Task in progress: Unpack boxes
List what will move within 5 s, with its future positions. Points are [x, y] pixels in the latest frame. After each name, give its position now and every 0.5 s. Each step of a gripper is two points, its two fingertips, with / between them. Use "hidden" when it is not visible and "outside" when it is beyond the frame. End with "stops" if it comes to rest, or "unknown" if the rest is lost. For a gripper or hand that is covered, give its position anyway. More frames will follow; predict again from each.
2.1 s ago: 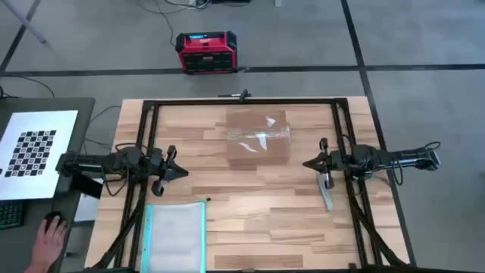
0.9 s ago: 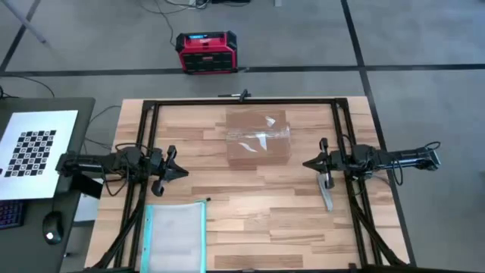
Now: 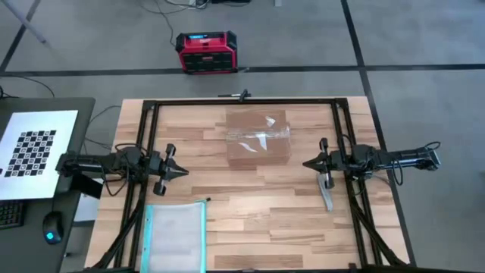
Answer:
grey utility knife: [324, 193] [324, 193] [324, 193] [324, 193] [324, 193] [324, 193] [324, 193] hidden [320, 193] [312, 191] [312, 190]
robot's left gripper: [189, 174]/[189, 175] [189, 172]/[189, 172] [189, 169]/[189, 170] [189, 166]/[189, 166] stops
robot's right gripper: [303, 164]/[303, 164] [303, 164]/[303, 164] [305, 158]/[305, 158] [312, 154]/[312, 154] [326, 179]/[326, 179] [326, 189]/[330, 186] [322, 192]/[332, 185] [320, 197]/[331, 192] [312, 197]/[321, 192] [308, 194]/[314, 189] [309, 194]/[314, 191]

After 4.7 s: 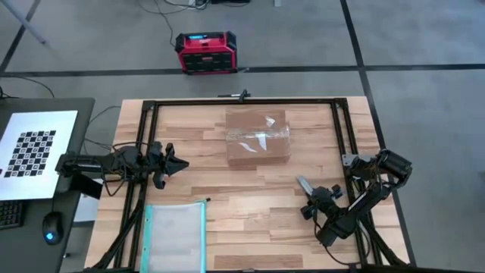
taped cardboard box: [258, 137] [258, 137] [258, 137] [258, 137] [258, 137] [238, 140] [234, 140] [230, 141] [226, 142] [222, 144] [219, 145]
grey utility knife: [310, 191] [313, 189] [312, 168] [311, 146] [310, 136] [308, 140] [296, 137] [284, 134] [277, 135] [271, 137] [268, 139]
robot's left gripper: [189, 164]/[189, 165] [189, 164]/[189, 164] [188, 161]/[188, 162] [209, 143]/[209, 144] [241, 136]/[242, 136] [222, 143]/[222, 144] [224, 139]/[224, 140] [229, 151]/[230, 152] [239, 157]/[239, 158] [240, 157]/[240, 158] [239, 171]/[239, 172]
robot's right gripper: [308, 193]/[313, 190] [310, 192]/[315, 188] [306, 175]/[310, 171] [307, 148]/[312, 144] [308, 138]/[312, 133] [304, 143]/[307, 138] [287, 140]/[289, 135] [280, 137]/[282, 131] [275, 137]/[276, 132] [270, 140]/[270, 134] [266, 143]/[267, 137]

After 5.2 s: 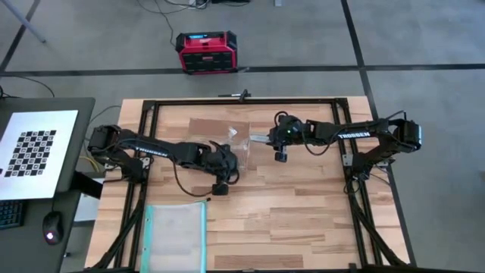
taped cardboard box: [218, 146] [218, 146] [220, 143] [222, 140] [224, 137] [224, 138] [223, 136] [224, 140] [230, 146] [237, 152] [244, 157]
grey utility knife: [267, 140] [267, 140] [269, 144] [271, 148] [274, 152] [262, 150] [249, 162] [251, 161] [264, 157] [277, 153] [289, 151]
robot's left gripper: [235, 172]/[235, 173] [236, 170]/[236, 176] [240, 164]/[240, 169] [243, 159]/[244, 164] [244, 158]/[244, 163] [212, 120]/[214, 125] [215, 98]/[217, 102] [208, 113]/[210, 117] [204, 137]/[206, 141] [204, 150]/[206, 154] [217, 171]/[219, 175]
robot's right gripper: [267, 143]/[267, 137] [267, 144]/[267, 138] [268, 144]/[269, 139] [272, 151]/[271, 145] [276, 155]/[276, 149] [261, 155]/[261, 149] [249, 167]/[249, 162] [254, 164]/[255, 158] [279, 157]/[279, 151] [297, 162]/[298, 156] [287, 150]/[289, 145]

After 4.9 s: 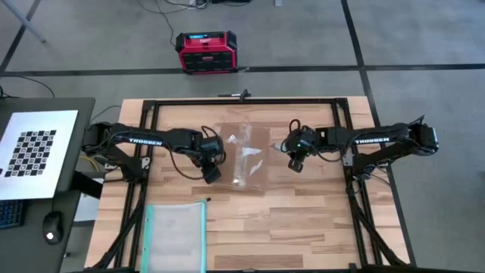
taped cardboard box: [242, 157] [251, 157] [259, 158] [264, 158] [264, 158] [264, 158] [260, 157] [251, 154] [243, 151] stops
grey utility knife: [287, 149] [299, 160] [310, 170] [316, 178] [313, 179] [312, 179] [307, 176] [299, 169] [291, 161] [288, 159] [287, 161]
robot's left gripper: [212, 167]/[214, 171] [238, 178]/[239, 183] [251, 162]/[252, 167] [251, 161]/[252, 166] [251, 162]/[251, 166] [248, 163]/[249, 167] [248, 163]/[249, 168] [247, 171]/[247, 177] [247, 182]/[244, 187] [250, 177]/[249, 182] [253, 176]/[251, 181]
robot's right gripper: [288, 153]/[290, 148] [288, 132]/[290, 127] [314, 161]/[317, 157] [315, 184]/[318, 179] [311, 185]/[314, 180] [310, 182]/[313, 177] [306, 184]/[309, 179] [296, 171]/[299, 166] [288, 163]/[291, 158] [286, 163]/[289, 158] [286, 170]/[288, 165]

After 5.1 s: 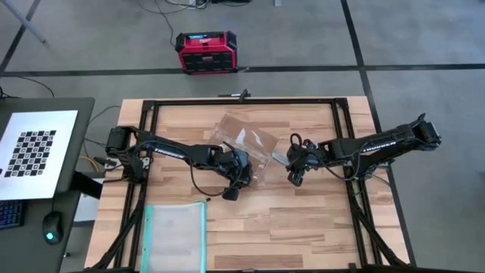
taped cardboard box: [241, 149] [248, 146] [244, 151] [240, 155] [240, 152] [241, 154] [240, 165] [239, 174] [239, 174] [237, 174] [233, 174]
grey utility knife: [286, 162] [292, 160] [291, 163] [289, 166] [289, 162] [289, 163] [289, 168] [284, 173] [265, 171] [250, 171] [245, 172]
robot's left gripper: [253, 176]/[251, 181] [255, 172]/[254, 178] [258, 172]/[257, 178] [242, 178]/[240, 183] [250, 174]/[249, 179] [254, 169]/[253, 174] [255, 168]/[255, 173] [244, 161]/[244, 167] [228, 160]/[229, 166] [214, 154]/[216, 160] [215, 156]/[216, 162]
robot's right gripper: [286, 171]/[288, 166] [296, 166]/[298, 160] [290, 176]/[291, 170] [291, 171]/[293, 165] [290, 168]/[291, 162] [290, 169]/[291, 163] [287, 183]/[287, 177] [292, 175]/[293, 169] [264, 172]/[264, 166] [249, 178]/[251, 170] [242, 181]/[243, 173]

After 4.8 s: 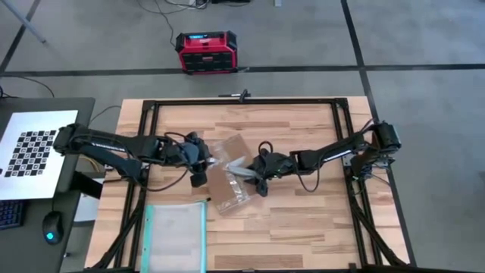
taped cardboard box: [233, 174] [232, 174] [232, 174] [235, 172] [238, 170] [240, 166] [242, 162] stops
grey utility knife: [245, 172] [245, 172] [266, 158] [282, 164] [298, 170] [298, 170] [298, 171] [298, 171] [297, 171] [296, 171] [291, 170]
robot's left gripper: [214, 156]/[215, 162] [215, 158]/[215, 163] [204, 196]/[202, 201] [242, 198]/[242, 203] [229, 202]/[228, 208] [244, 200]/[244, 205] [250, 191]/[250, 196] stops
robot's right gripper: [244, 182]/[246, 171] [244, 175]/[245, 169] [268, 163]/[269, 158] [288, 162]/[290, 156] [299, 175]/[299, 169] [297, 186]/[298, 180] [299, 171]/[301, 165] [296, 174]/[298, 169] [295, 174]/[297, 169] [294, 174]/[297, 169] [288, 176]/[290, 170]

